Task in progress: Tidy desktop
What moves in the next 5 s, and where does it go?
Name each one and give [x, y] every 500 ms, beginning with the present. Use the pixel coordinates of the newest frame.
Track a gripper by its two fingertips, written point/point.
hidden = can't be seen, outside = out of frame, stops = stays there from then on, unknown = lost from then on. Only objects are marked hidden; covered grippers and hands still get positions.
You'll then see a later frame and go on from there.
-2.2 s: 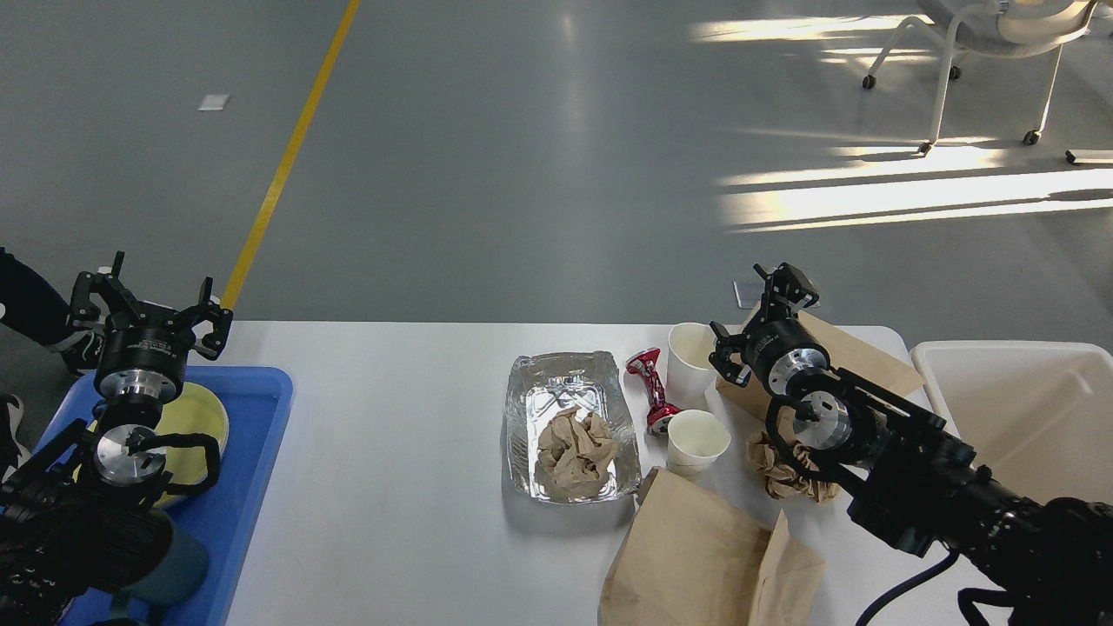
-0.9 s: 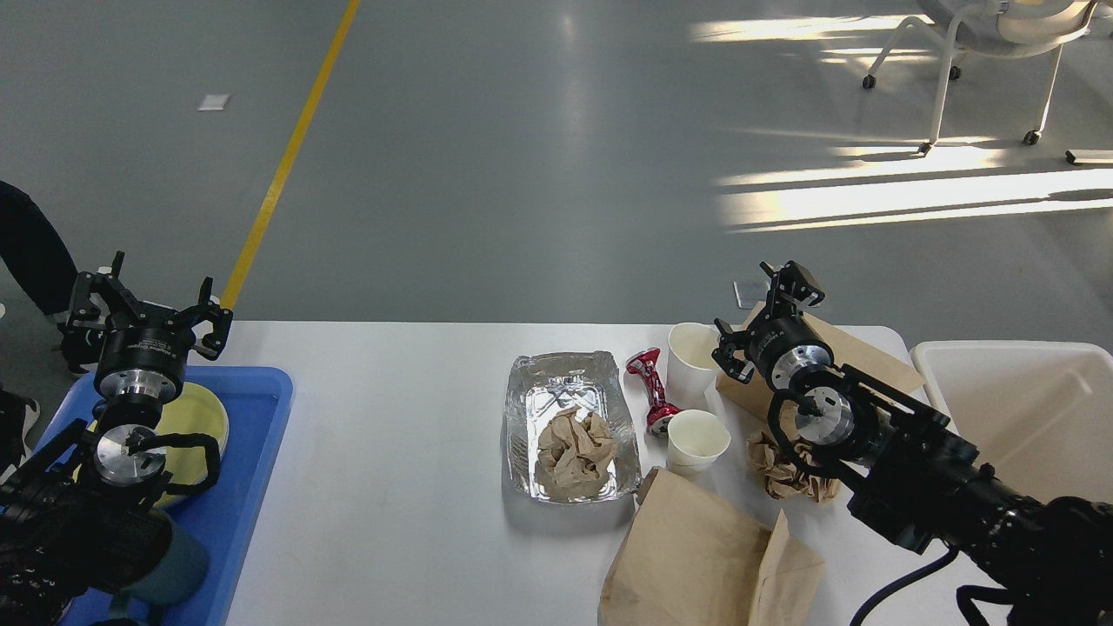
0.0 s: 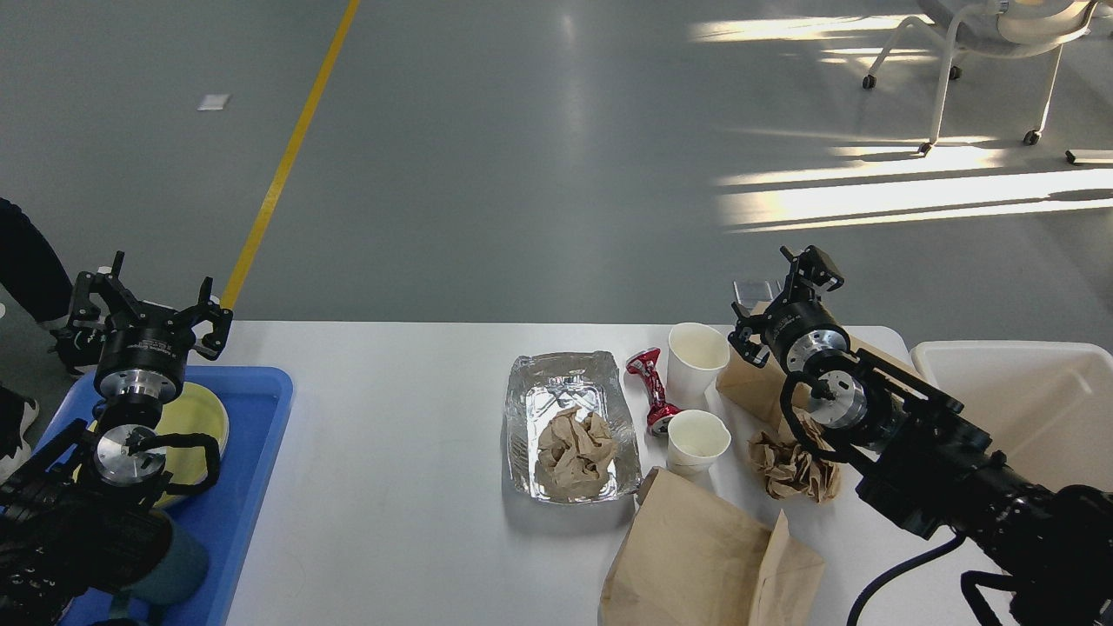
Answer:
small brown paper bag: [814, 370] [814, 370] [814, 370] [814, 370] [814, 370] [814, 370] [811, 370] [804, 371] [805, 381] [846, 310] [903, 206]
robot's right gripper: [787, 251]/[743, 301] [838, 237]/[787, 284] [906, 116]/[851, 176] [752, 157]/[774, 219] [749, 258]/[820, 287] [806, 303]/[884, 324] [893, 364]/[946, 417] [864, 367]/[909, 420] [880, 405]/[880, 405] [915, 329]/[915, 329] [956, 176]/[956, 176]

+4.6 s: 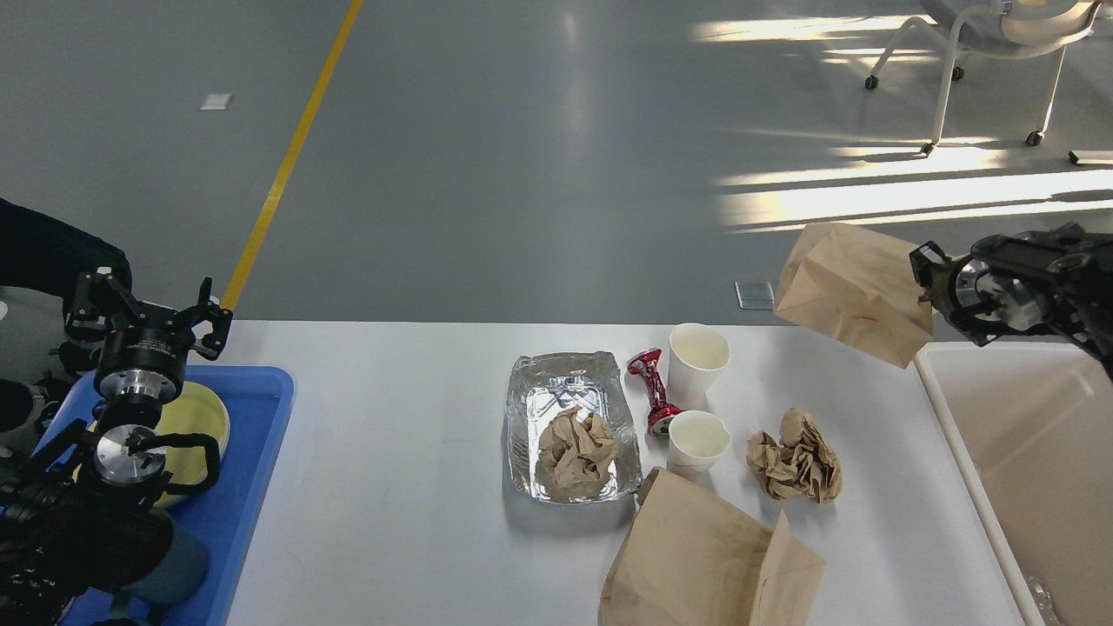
small brown paper bag: [856, 292] [914, 185] [995, 363] [1048, 538] stops
white paper cup: [696, 362] [696, 362] [696, 362] [696, 362] [696, 362] [696, 362] [696, 362] [695, 362] [699, 360] [727, 319] [837, 210]
robot's right gripper: [934, 293]/[934, 293] [986, 179]/[986, 179] outside outside [898, 266]/[963, 313] [761, 278]/[840, 307] [705, 329]/[765, 365] [714, 347]/[763, 383] [743, 371]/[743, 371] [766, 329]/[766, 329] [851, 175]/[851, 175]

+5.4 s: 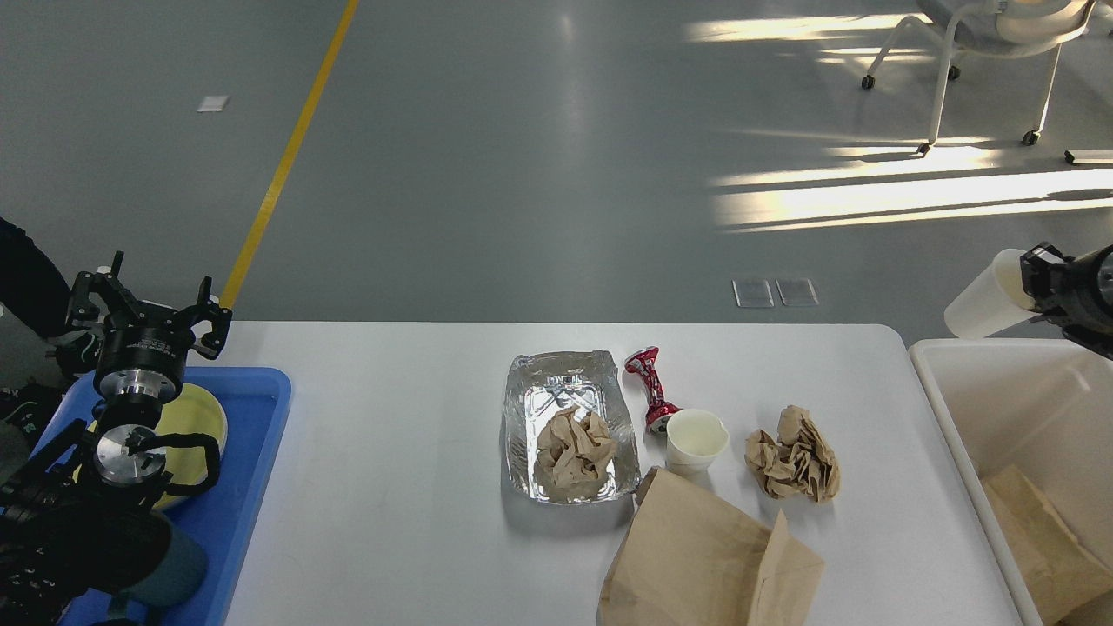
crumpled brown paper ball: [795, 457] [795, 457] [795, 457] [795, 457] [795, 457] [795, 457] [800, 459] [822, 397] [851, 276] [956, 271] [1081, 393]
robot's right gripper: [1030, 297]/[1030, 297] [1098, 434]/outside [1009, 338]/[1068, 399] [821, 318]/[907, 352] [831, 384]/[912, 420] [801, 432]/[870, 468] [800, 454]/[842, 477] [827, 453]/[827, 453] [880, 309]/[880, 309] [945, 263]/[945, 263] [1100, 389]/outside

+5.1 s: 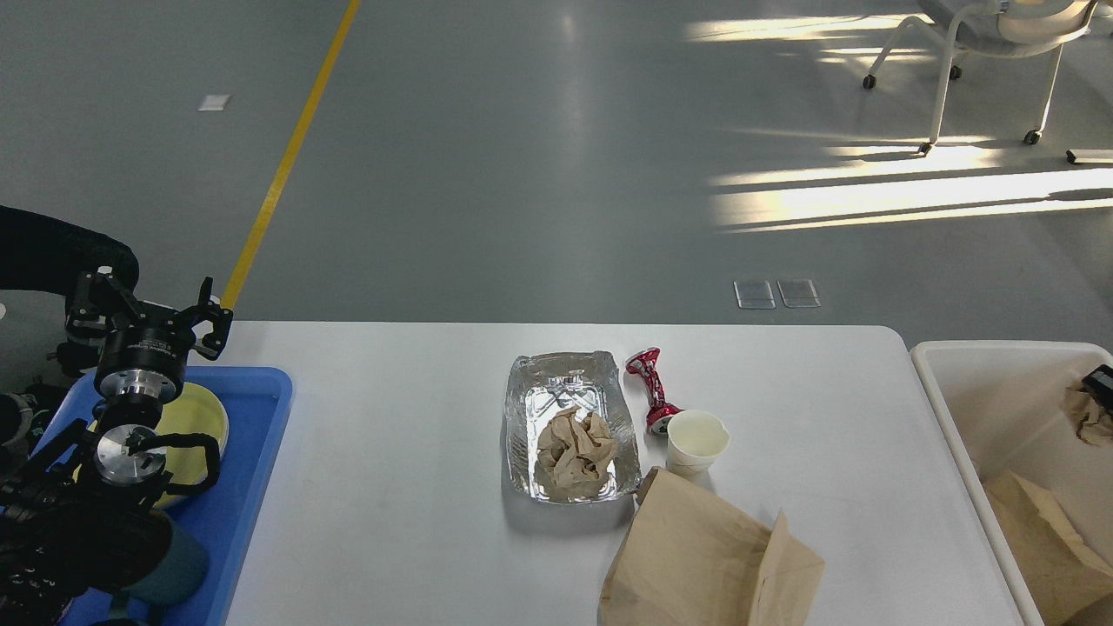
white paper cup: [696, 443] [696, 443] [696, 443] [696, 443] [696, 443] [701, 444] [724, 422] [794, 284] [924, 250] [1096, 439] [1057, 497]
robot's right gripper: [1106, 393]/outside [1037, 371]/[1109, 423] [863, 287]/[945, 311] [768, 352]/[849, 368] [718, 417]/[785, 443] [737, 453]/[738, 453] [745, 435]/[745, 435] [817, 266]/[817, 266] [1000, 245]/[1000, 245] outside [1053, 377]/outside

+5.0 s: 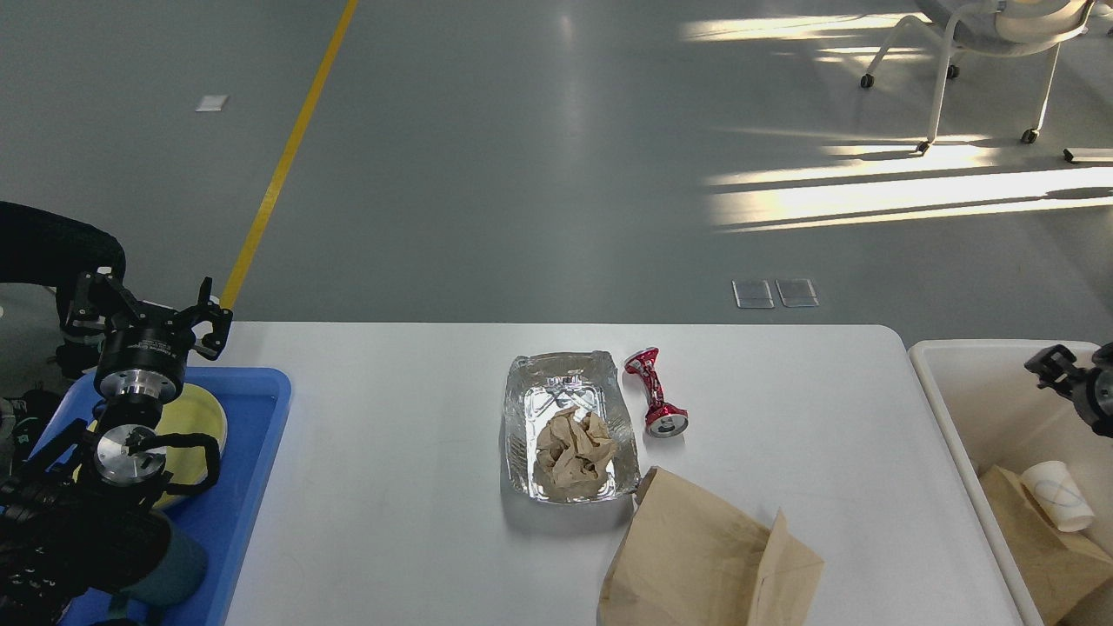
large brown paper bag: [708, 563] [708, 563] [708, 563] [708, 563] [708, 563] [708, 563] [708, 563] [709, 564] [726, 566] [798, 541] [882, 354]
robot's right gripper: [1064, 387]/outside [840, 246]/[916, 280] [699, 266]/[780, 284] [698, 383]/[774, 398] [769, 513]/[848, 530] [778, 553]/[856, 577] [774, 517]/[851, 540] [761, 533]/[833, 557] [800, 550]/[800, 550] [862, 486]/[862, 486] [949, 276]/[949, 276]

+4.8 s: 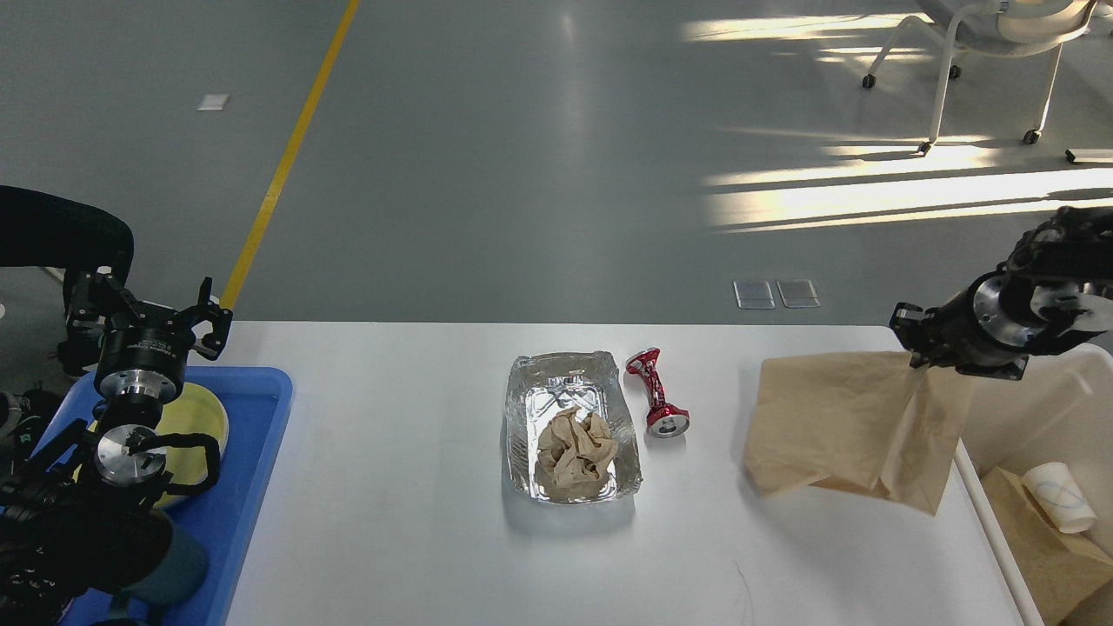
large brown paper bag: [857, 426] [933, 203] [1075, 347] [1082, 464] [1073, 498] [1068, 518] stops
robot's right gripper: [918, 360]/[918, 360] [1025, 128]/[1025, 128] outside outside [947, 229]/[1022, 271] [692, 224]/[778, 237] [645, 380]/[722, 397] [631, 447]/[700, 464] [614, 462]/[678, 481] [635, 486]/[653, 492] [636, 494]/[641, 496]

